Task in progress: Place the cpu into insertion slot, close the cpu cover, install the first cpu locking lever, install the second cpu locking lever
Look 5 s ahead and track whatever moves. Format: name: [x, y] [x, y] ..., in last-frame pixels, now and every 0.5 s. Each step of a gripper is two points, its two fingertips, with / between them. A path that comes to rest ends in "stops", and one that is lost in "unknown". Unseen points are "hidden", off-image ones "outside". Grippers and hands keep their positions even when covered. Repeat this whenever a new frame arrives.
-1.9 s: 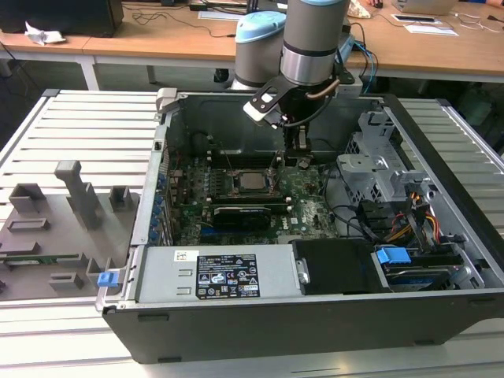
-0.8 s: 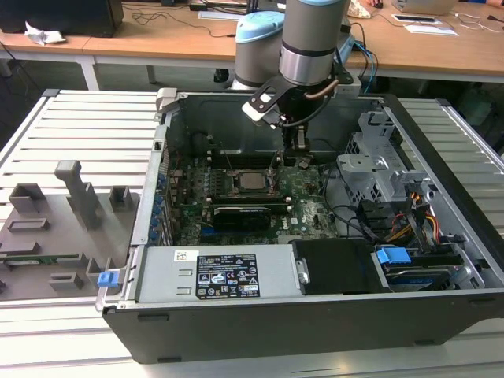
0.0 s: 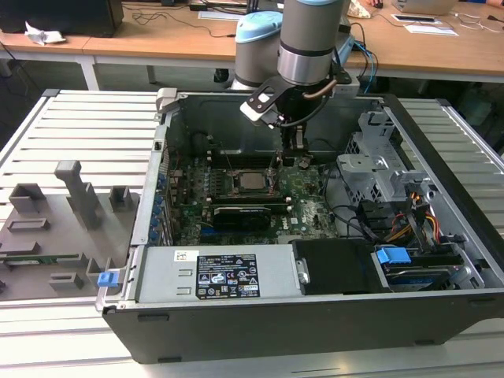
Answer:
metal CPU socket cover: [274, 172] [274, 172] [273, 172] [273, 171] [272, 171] [272, 171] [269, 172] [263, 176] [256, 180] stops

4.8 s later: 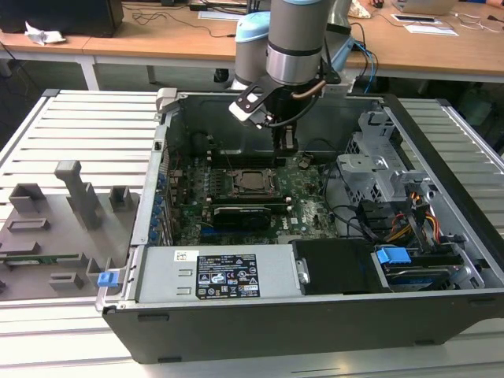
gripper: [279, 166]/[279, 166] [278, 166]/[278, 166] [276, 166]/[276, 166] [275, 166]/[275, 166] [274, 166]/[274, 166] [273, 166]/[272, 166] [271, 166]/[271, 166] [268, 166]/[268, 166] [262, 166]/[262, 166] [255, 166]/[255, 166] [254, 166]/[254, 166]

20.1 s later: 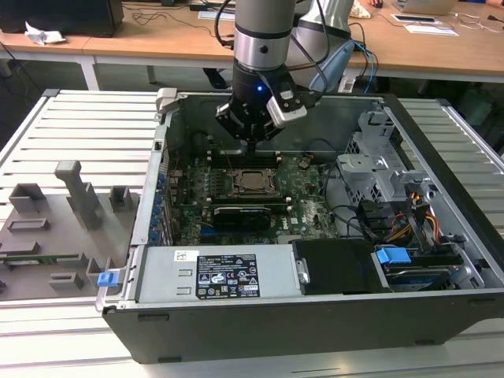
gripper: [250, 156]/[250, 156] [250, 156]/[250, 156] [250, 156]/[250, 156] [250, 156]/[249, 156] [250, 156]/[249, 156] [249, 156]/[249, 157] [249, 157]/[249, 157] [249, 157]/[249, 157] [246, 157]/[246, 157] [240, 156]/[240, 157] [240, 157]/[240, 157]

